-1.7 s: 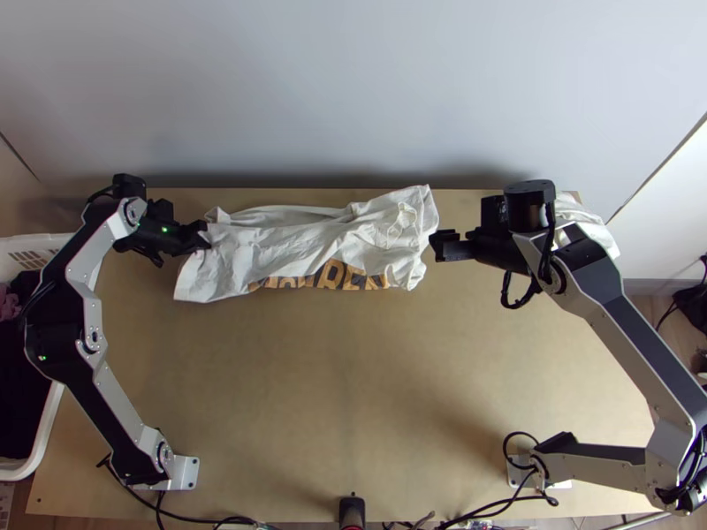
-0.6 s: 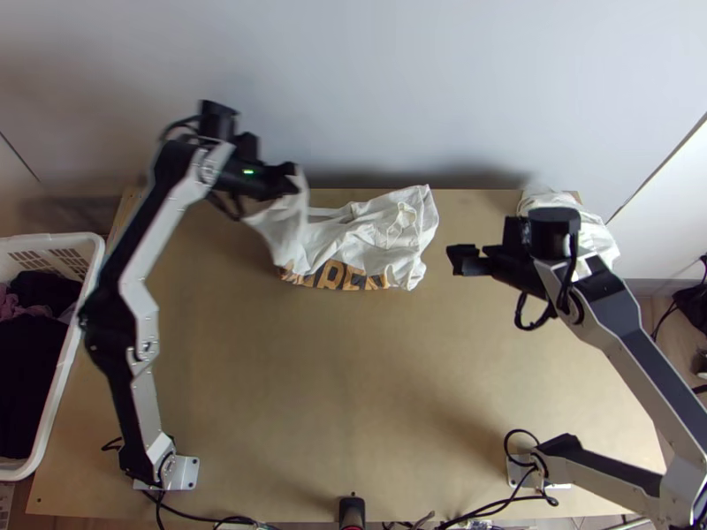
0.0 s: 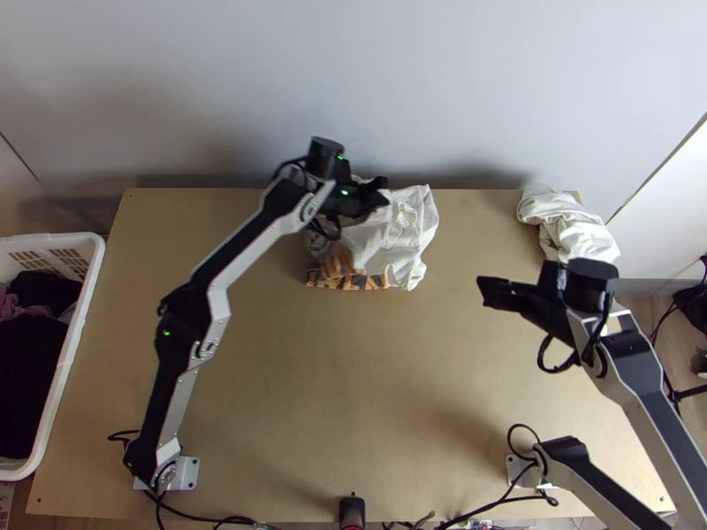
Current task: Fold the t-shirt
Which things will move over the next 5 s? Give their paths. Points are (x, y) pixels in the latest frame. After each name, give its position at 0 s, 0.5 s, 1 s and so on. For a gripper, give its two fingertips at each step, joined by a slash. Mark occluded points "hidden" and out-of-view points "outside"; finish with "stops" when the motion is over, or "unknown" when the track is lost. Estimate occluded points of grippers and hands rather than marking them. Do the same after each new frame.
robot's left gripper: (389, 205)/(390, 205) (419, 216)/(420, 216) (436, 235)/(457, 217) (433, 209)/(457, 188) (410, 191)/(439, 172) (433, 221)/(468, 218) (426, 184)/(464, 187) (390, 161)/(423, 142) (279, 176)/(312, 161) (208, 226)/(243, 217) (188, 252)/(222, 243)
robot's right gripper: (474, 276)/(510, 283) (482, 286)/(515, 296) (478, 291)/(509, 302) (477, 297)/(506, 309) (460, 292)/(489, 300) (465, 293)/(493, 300) (475, 295)/(503, 301) (473, 289)/(501, 295) (406, 256)/(436, 257) (326, 225)/(338, 223) (349, 226)/(349, 226)

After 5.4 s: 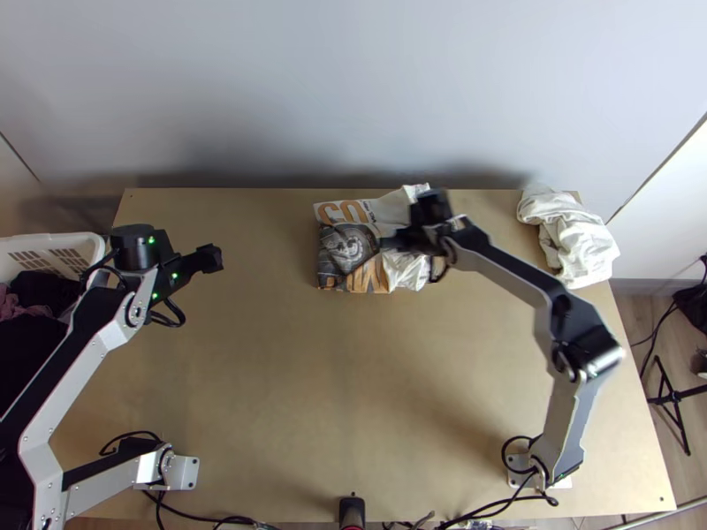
robot's left gripper: (188, 262)/(222, 252) (191, 266)/(224, 255) (183, 272)/(216, 260) (156, 288)/(190, 275) (140, 303)/(173, 287) (133, 310)/(164, 292) (131, 309)/(161, 292) (129, 308)/(159, 290) (130, 307)/(160, 289) (134, 309)/(163, 292) (132, 313)/(161, 295)
robot's right gripper: (397, 236)/(397, 236) (456, 241)/(456, 241) (408, 247)/(436, 238) (374, 298)/(399, 262) (377, 315)/(385, 276) (379, 300)/(380, 265) (374, 284)/(377, 250) (380, 269)/(382, 238) (381, 264)/(383, 233) (382, 265)/(382, 263) (391, 251)/(392, 249)

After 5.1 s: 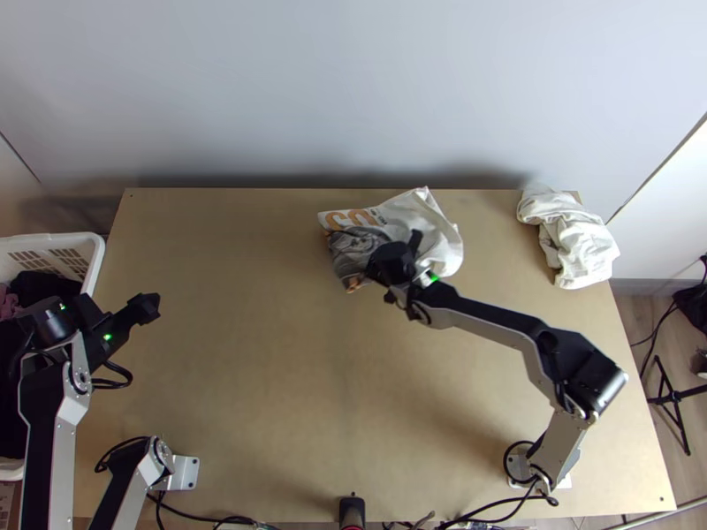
white t-shirt with orange and gray print: (392, 238) (428, 224) (473, 191) (532, 163) (612, 110) (643, 115) (618, 161) (594, 206) (574, 243) (572, 243) (569, 246)
robot's left gripper: (133, 314)/(161, 296) (133, 316)/(161, 297) (135, 319)/(164, 301) (140, 323)/(169, 306) (144, 329)/(173, 312) (143, 331)/(173, 314) (144, 328)/(174, 312) (144, 329)/(174, 313) (142, 332)/(173, 317) (146, 330)/(177, 316) (152, 332)/(183, 321)
robot's right gripper: (397, 246)/(398, 243) (435, 213)/(436, 211) (478, 171)/(480, 169) (554, 134)/(557, 133) (636, 77)/(639, 76) (673, 80)/(676, 79) (649, 161)/(651, 159) (596, 227)/(598, 225) (578, 256)/(586, 252) (557, 249)/(602, 243) (536, 277)/(584, 276)

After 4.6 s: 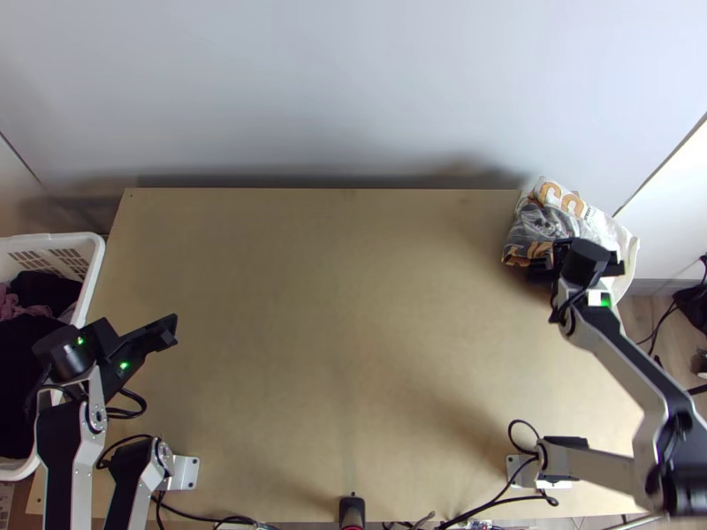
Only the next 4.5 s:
robot's left gripper: (148, 330)/(179, 317) (153, 333)/(185, 323) (168, 326)/(199, 322) (166, 320)/(198, 323) (166, 322)/(200, 325) (174, 327)/(207, 330) stops
robot's right gripper: (549, 250)/(596, 245) (540, 281)/(588, 283) (566, 291)/(613, 308) (549, 299)/(592, 306) (524, 311)/(567, 309) (504, 326)/(544, 323) stops

